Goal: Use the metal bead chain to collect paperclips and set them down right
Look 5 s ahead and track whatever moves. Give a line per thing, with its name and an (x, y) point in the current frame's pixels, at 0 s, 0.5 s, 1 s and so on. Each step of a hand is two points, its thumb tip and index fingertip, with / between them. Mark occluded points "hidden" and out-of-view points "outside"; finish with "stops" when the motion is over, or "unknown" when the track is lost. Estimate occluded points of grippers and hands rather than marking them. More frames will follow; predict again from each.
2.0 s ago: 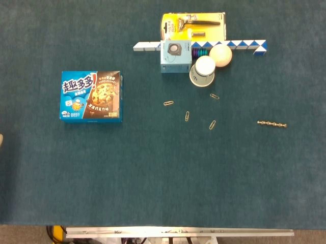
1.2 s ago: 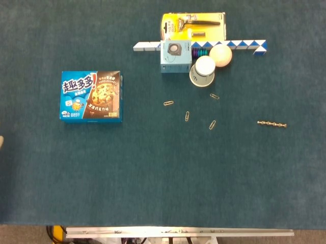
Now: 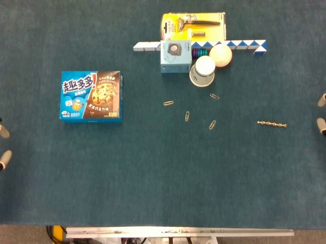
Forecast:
right robot hand: (319, 120)/(320, 105) (301, 122)/(299, 108) (285, 125)/(283, 111) (274, 126)/(271, 114) (268, 127)/(265, 116) (264, 128)/(261, 117) (263, 128)/(260, 117) (263, 127)/(260, 118) (263, 125)/(261, 120) (262, 125)/(260, 119) (260, 125)/(258, 119)

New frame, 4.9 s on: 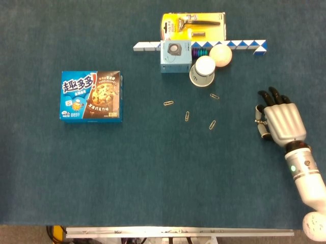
metal bead chain: (269, 125) (267, 128) (264, 128) (261, 127) (253, 123) (233, 119) (219, 118) (207, 119) (197, 116) (187, 114) (184, 118)
metal paperclip: (212, 125) (212, 125) (212, 125) (212, 125) (212, 125) (212, 125) (213, 125) (206, 125) (196, 122) (188, 120) (186, 123)
right robot hand: (260, 125)/(258, 119) (257, 126)/(256, 120) (255, 126)/(253, 120) (252, 125)/(250, 119) (244, 119)/(242, 114) (226, 115)/(223, 110) (212, 114)/(208, 109) (201, 114)/(198, 109) (191, 111)/(187, 107) (181, 109)/(177, 105) (178, 112)/(174, 108)

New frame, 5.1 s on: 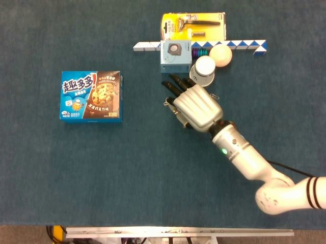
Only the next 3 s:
metal bead chain: (184, 119) (214, 121) (262, 114) (292, 108) (279, 107) stops
metal paperclip: (186, 124) (216, 127) (255, 122) (284, 119) (292, 112) stops
right robot hand: (178, 113)/(174, 109) (206, 116)/(203, 112) (252, 112)/(250, 107) (281, 107)/(279, 102) (303, 110)/(302, 63) outside outside

